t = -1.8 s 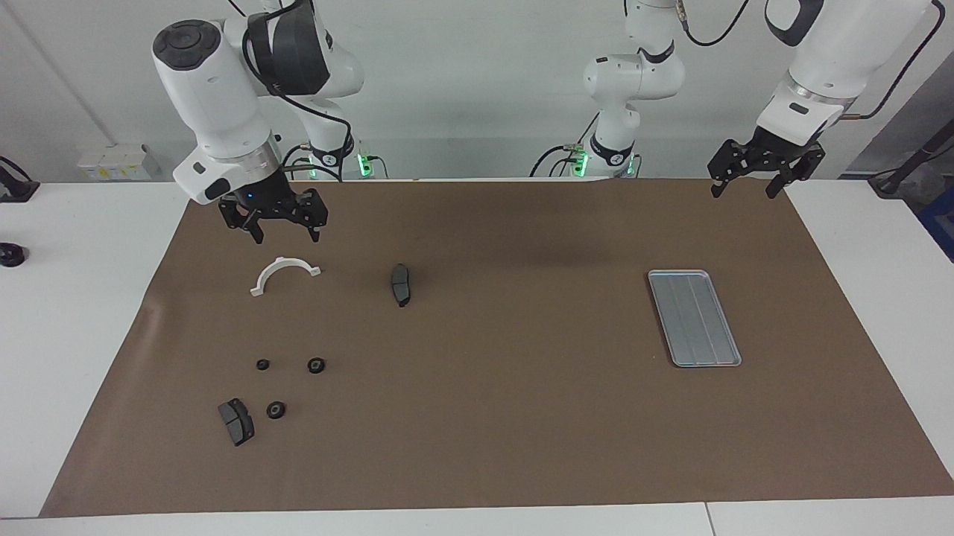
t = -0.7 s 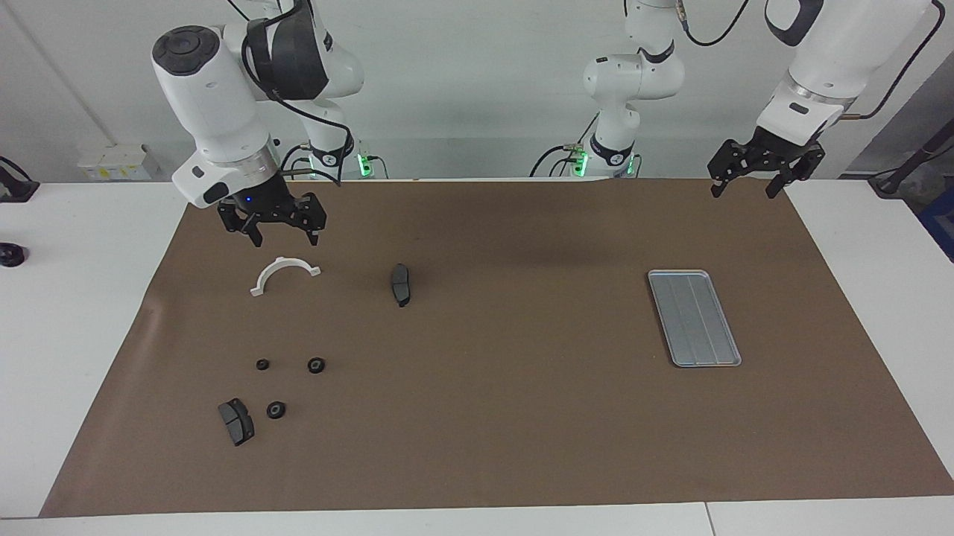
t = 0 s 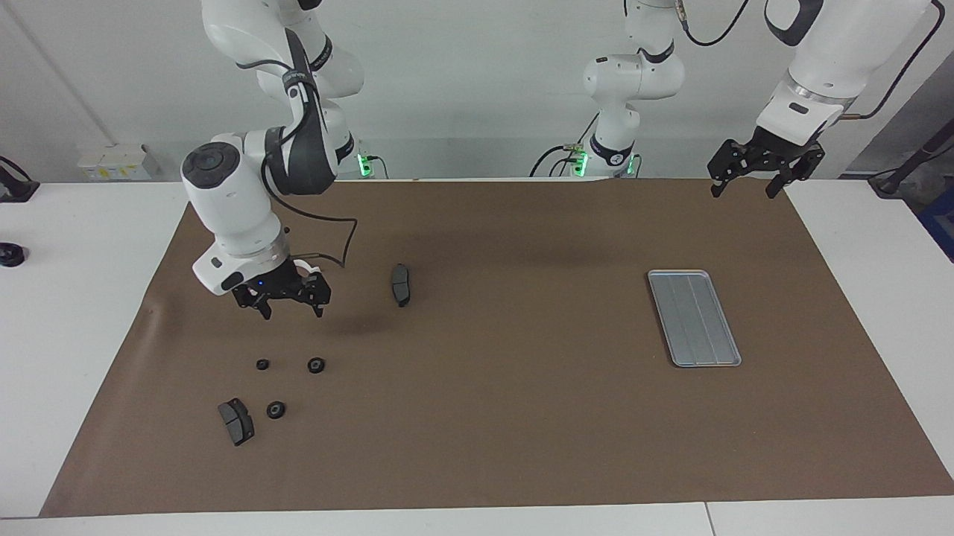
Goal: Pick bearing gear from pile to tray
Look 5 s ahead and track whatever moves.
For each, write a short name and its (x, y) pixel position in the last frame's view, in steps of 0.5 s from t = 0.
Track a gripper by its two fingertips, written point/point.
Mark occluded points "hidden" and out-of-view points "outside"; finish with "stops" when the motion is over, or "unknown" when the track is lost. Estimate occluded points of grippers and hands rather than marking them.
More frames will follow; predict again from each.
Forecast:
black bearing gear: (316, 365) (316, 365) (316, 365) (316, 365) (330, 366) (402, 355) (466, 342) (518, 322) (530, 323) stops
robot's right gripper: (269, 310)/(317, 309) (272, 344)/(319, 342) (283, 369)/(328, 366) (298, 371)/(326, 369) (307, 371)/(323, 369) (387, 362)/(404, 359) (469, 348)/(486, 345) (518, 330)/(534, 326) (508, 319)/(548, 313) (454, 348)/(497, 346) (326, 392)/(373, 389)

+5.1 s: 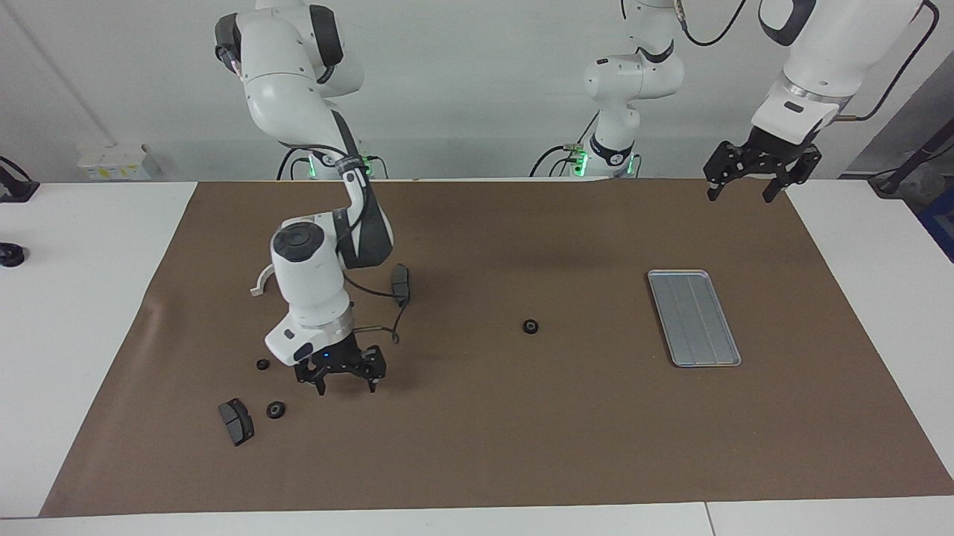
black bearing gear: (529, 326) (529, 326) (529, 326) (529, 326) (529, 326) (526, 329) (595, 327) (669, 314) (689, 299) (677, 299) (674, 301)
black bearing gear: (276, 409) (276, 409) (276, 409) (276, 409) (276, 409) (276, 409) (303, 409) (386, 391) (485, 352) (534, 322) (538, 320)
robot's left gripper: (687, 201)/(738, 202) (579, 261)/(622, 256) (528, 311)/(566, 301) (513, 326)/(548, 315) (515, 329)/(539, 321) (519, 329)/(532, 326) (569, 337)/(582, 332) (670, 309)/(684, 307) (686, 295)/(699, 294) (674, 291)/(709, 289) (676, 298)/(716, 295)
robot's right gripper: (303, 396)/(349, 393) (262, 403)/(305, 399) (262, 410)/(302, 405) (260, 409)/(298, 404) (256, 412)/(292, 406) (264, 413)/(283, 410) (270, 413)/(288, 410) (357, 405)/(374, 399) (474, 366)/(488, 358) (535, 324)/(548, 316) (522, 324)/(540, 314)

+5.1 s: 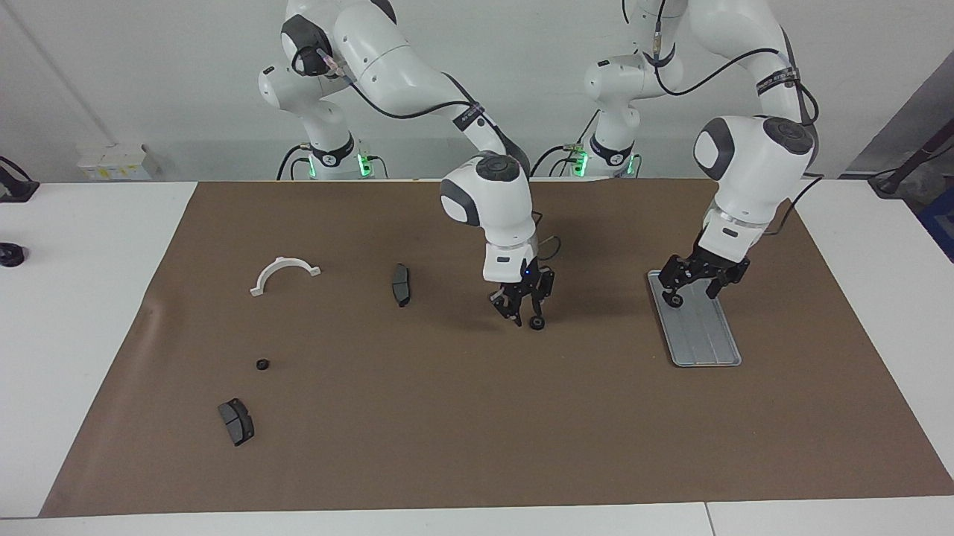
black bearing gear: (537, 322) (537, 322) (537, 322) (537, 322) (540, 323) (570, 331) (663, 318) (712, 305) (701, 298) stops
small black bearing gear: (262, 363) (262, 363) (262, 363) (262, 363) (262, 363) (262, 363) (262, 363) (263, 365) (313, 372) (429, 348) (493, 319)
robot's left gripper: (670, 300)/(710, 296) (585, 309)/(625, 304) (518, 322)/(553, 311) (526, 328)/(547, 321) (526, 327)/(541, 322) (549, 334)/(562, 329) (654, 318)/(668, 314) (712, 299)/(726, 298) (695, 293)/(711, 292) (700, 295)/(740, 293) (689, 287)/(732, 285)
robot's right gripper: (519, 325)/(538, 315) (469, 335)/(490, 326) (326, 375)/(349, 364) (247, 373)/(271, 366) (248, 368)/(271, 362) (252, 364)/(272, 359) (253, 363)/(267, 360) (255, 366)/(267, 363) (301, 375)/(312, 370) (430, 350)/(440, 345) (509, 314)/(518, 309)

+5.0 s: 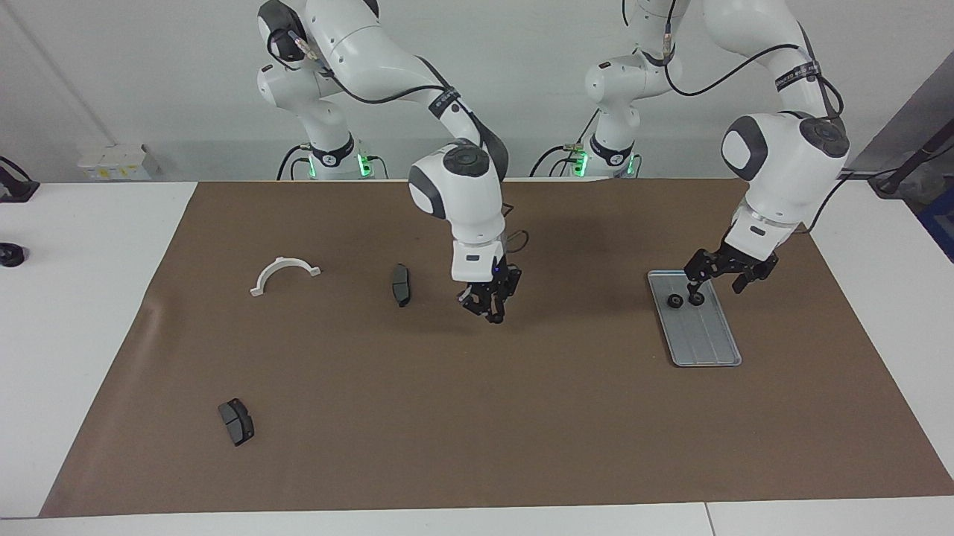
small black bearing gear: (493, 319) (538, 310) (538, 310) (538, 310) (538, 310) (538, 310) (570, 313) (654, 315) (702, 314) (725, 331) (696, 332)
robot's left gripper: (689, 287)/(732, 285) (649, 295)/(691, 292) (588, 307)/(627, 300) (529, 315)/(554, 306) (526, 312)/(545, 304) (531, 311)/(539, 308) (562, 317)/(569, 314) (661, 311)/(670, 308) (716, 308)/(726, 308) (721, 329)/(729, 328) (687, 329)/(704, 328)
robot's right gripper: (509, 314)/(518, 309) (528, 303)/(546, 292) (495, 320)/(516, 310) (390, 321)/(418, 311) (282, 282)/(314, 275) (254, 240)/(291, 235) (232, 221)/(286, 215) (199, 201)/(255, 198) (168, 196)/(224, 196) (166, 186)/(219, 187) (164, 181)/(217, 182)

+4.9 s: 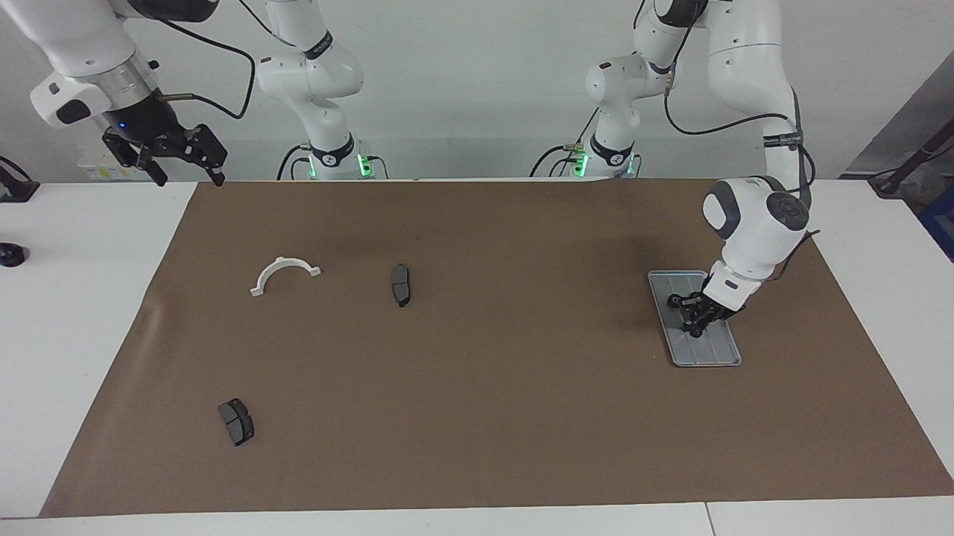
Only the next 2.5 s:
robot's left gripper: (690, 329)/(702, 328) (683, 309)/(725, 309) (652, 269)/(696, 269) (681, 222)/(729, 220) (694, 209)/(743, 208) (705, 200)/(755, 198)

